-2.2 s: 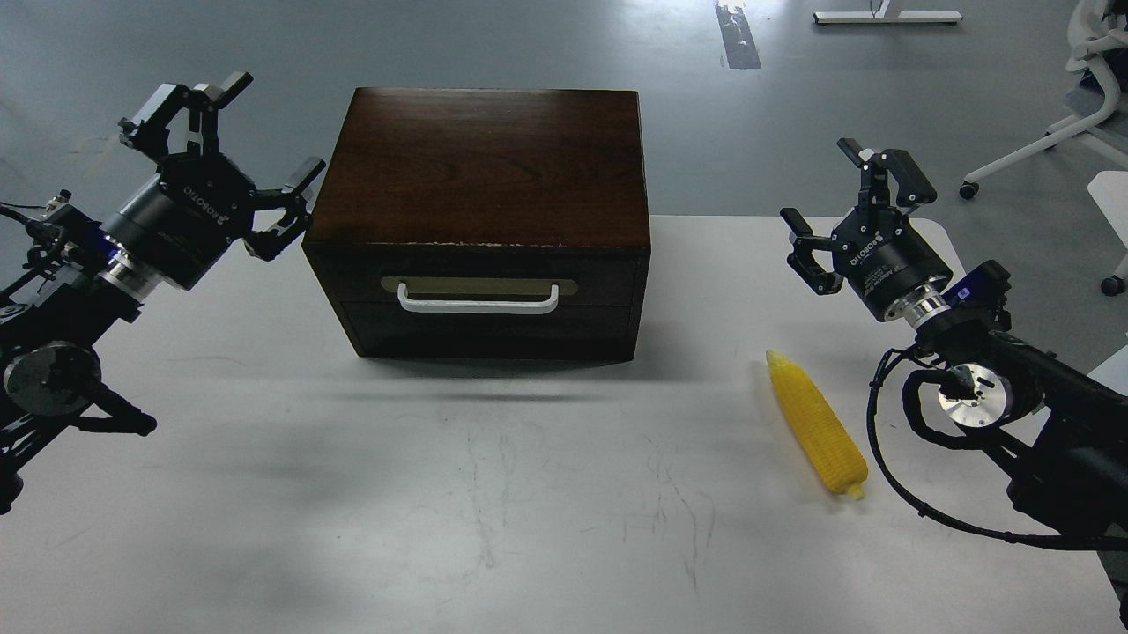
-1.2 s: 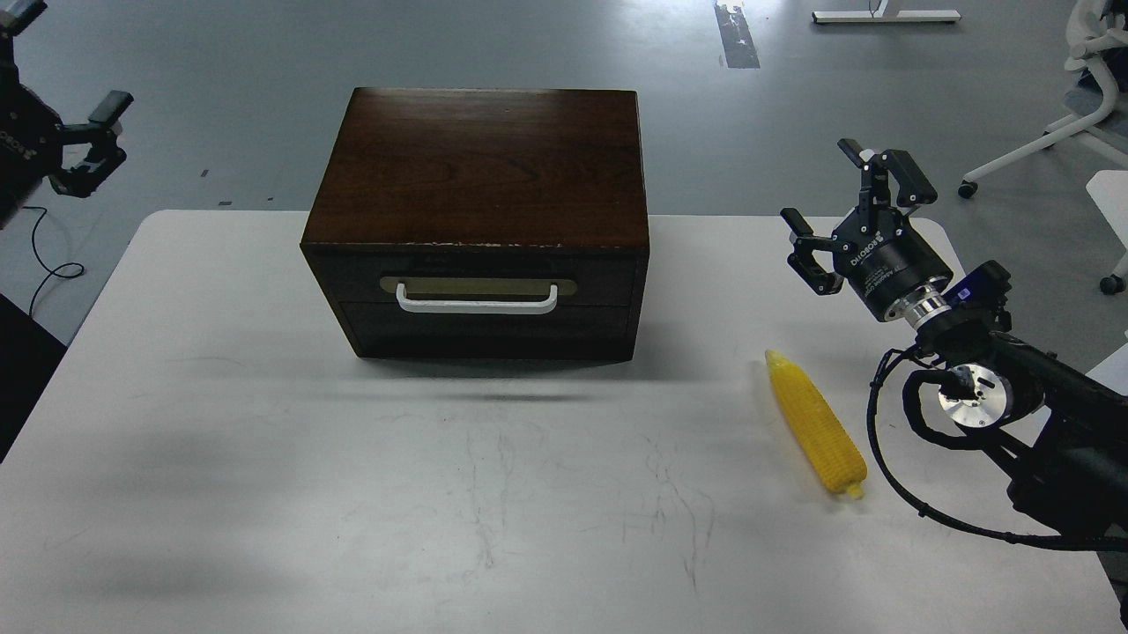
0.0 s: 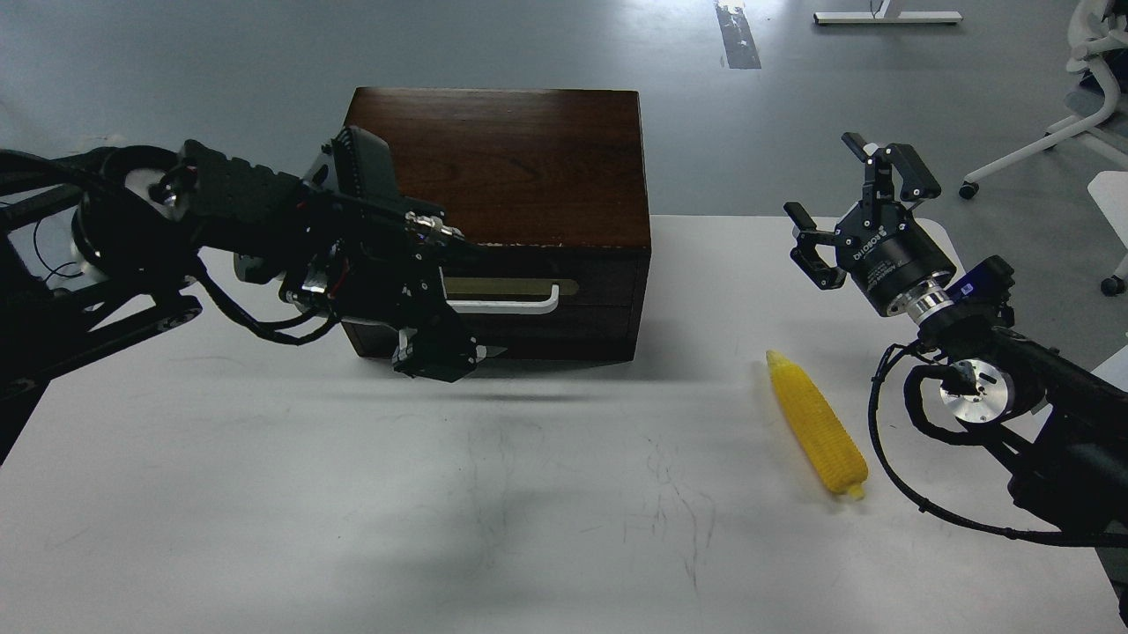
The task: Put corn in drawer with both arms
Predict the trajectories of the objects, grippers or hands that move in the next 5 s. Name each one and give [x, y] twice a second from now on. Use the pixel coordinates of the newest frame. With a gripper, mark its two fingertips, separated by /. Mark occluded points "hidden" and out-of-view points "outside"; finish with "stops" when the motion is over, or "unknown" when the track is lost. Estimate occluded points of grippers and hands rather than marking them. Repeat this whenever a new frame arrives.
wooden drawer with white handle: [478, 285] [478, 285] [478, 285] [478, 285] [477, 287] [476, 295] [474, 309] [469, 325] [466, 338] stops
robot's left gripper: [503, 348]/[484, 265] [484, 363]/[469, 287] [474, 359]/[457, 285] [470, 363]/[453, 291] [478, 382]/[464, 309] [491, 409]/[482, 333] [498, 434]/[496, 353] [476, 476]/[478, 391] [461, 508]/[467, 420] [473, 497]/[480, 409] [483, 469]/[489, 379]

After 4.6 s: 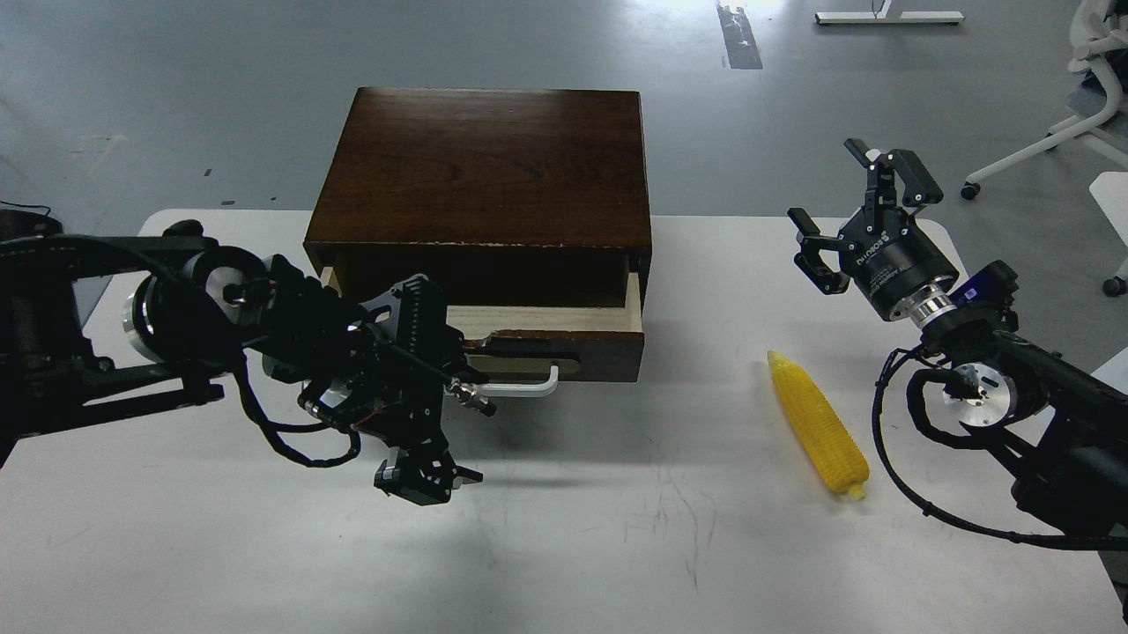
yellow corn cob: [818, 424] [818, 424] [818, 424] [818, 424] [818, 424] [818, 424] [818, 424] [818, 424] [818, 424] [731, 307] [643, 187]
robot's left gripper: [478, 486]/[484, 398] [486, 458]/[492, 368] [600, 208]/[560, 161] outside outside/[206, 26] outside/[234, 34] outside/[237, 35] outside/[232, 24] outside/[225, 14] outside/[220, 9] outside/[215, 4]
robot's right gripper: [850, 143]/[795, 206] [850, 144]/[795, 207] [852, 144]/[798, 206] [898, 59]/[841, 128] [880, 108]/[855, 177] [872, 293]/[923, 294] [831, 389]/[881, 377] [807, 422]/[838, 410] [816, 428]/[816, 428] [802, 273]/[802, 273] [690, 126]/[690, 126]

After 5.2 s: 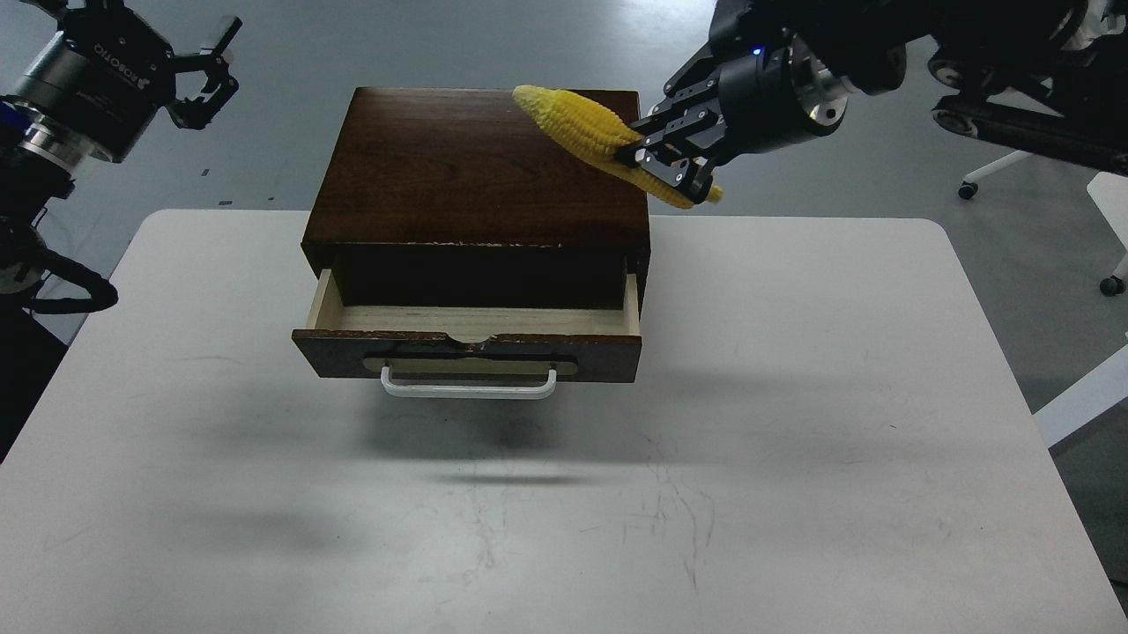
yellow corn cob: [612, 144] [559, 203] [514, 264] [490, 285] [488, 282] [488, 283] [488, 284] [488, 306] [495, 322] stops
robot's left gripper: outside/[215, 4] outside/[217, 6] outside/[209, 6] outside/[203, 4] outside/[202, 3] outside outside outside outside outside outside/[212, 51]
robot's right gripper: [640, 149]/[640, 149] [530, 260]/[530, 260] [510, 283]/[510, 283] [507, 292]/[507, 290] [507, 304]/[506, 275] [505, 313]/[505, 274] [507, 317]/[506, 269] [507, 318]/[506, 267] [486, 312]/[489, 253] [427, 68]/[493, 35] outside

